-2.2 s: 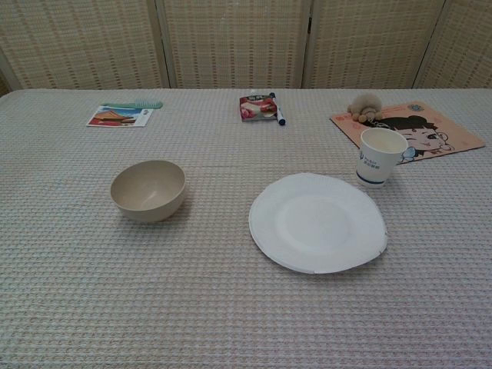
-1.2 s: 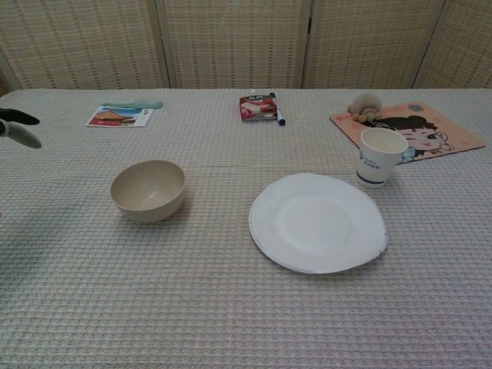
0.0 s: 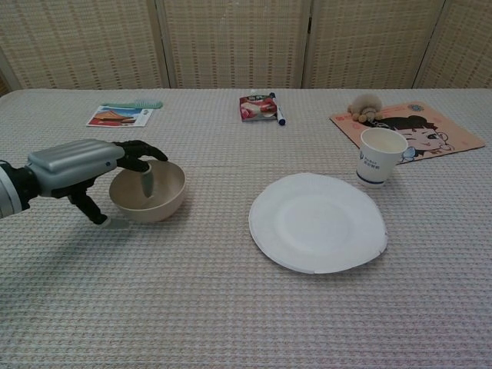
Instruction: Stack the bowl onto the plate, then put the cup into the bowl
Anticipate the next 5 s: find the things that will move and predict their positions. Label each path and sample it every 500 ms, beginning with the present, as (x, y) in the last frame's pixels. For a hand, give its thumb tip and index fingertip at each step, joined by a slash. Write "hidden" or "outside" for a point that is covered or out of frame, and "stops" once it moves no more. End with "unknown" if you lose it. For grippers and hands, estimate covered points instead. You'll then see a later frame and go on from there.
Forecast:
beige bowl: (148, 191) (148, 191) (149, 190) (147, 187) (137, 178) (125, 168) (188, 164) (267, 165) (292, 176) (319, 191) (332, 205)
left robot hand: (129, 224)/(148, 197) (130, 223)/(136, 202) (132, 220)/(129, 202) (132, 213)/(124, 196) (133, 205)/(122, 187) (138, 197)/(122, 178) (194, 200)/(181, 179) (258, 200)/(250, 178) (294, 212)/(288, 191) (319, 227)/(314, 207) (333, 241)/(329, 222)

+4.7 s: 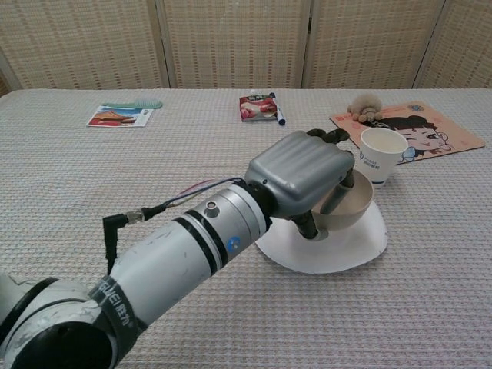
beige bowl: (334, 198) (330, 210) (337, 213) (340, 213) (336, 210) stops
left robot hand: (327, 233)/(323, 214) (337, 246)/(333, 228) (341, 249)/(364, 210) (339, 246)/(390, 175) (324, 227)/(382, 143) (156, 172)/(202, 71) outside outside outside outside outside
right robot hand: outside outside outside outside outside outside outside outside (412, 147)/(368, 101) (397, 162)/(363, 128) (389, 159)/(366, 131)

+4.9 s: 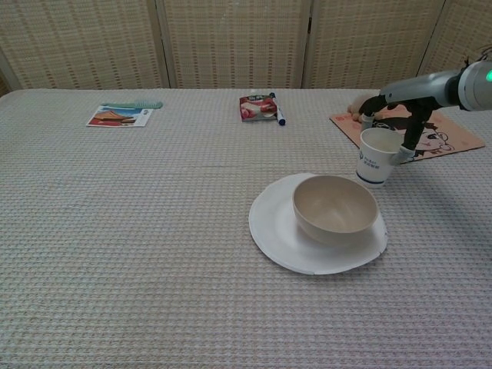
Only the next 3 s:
white paper cup: (381, 157) (377, 138) (357, 115) (352, 158) (336, 192) (335, 199) (337, 201)
right robot hand: (390, 162)/(366, 135) (387, 145)/(367, 116) (377, 124)/(339, 83) (370, 169)/(330, 131) (350, 204)/(316, 171) (348, 212)/(312, 181) (372, 189)/(304, 127)

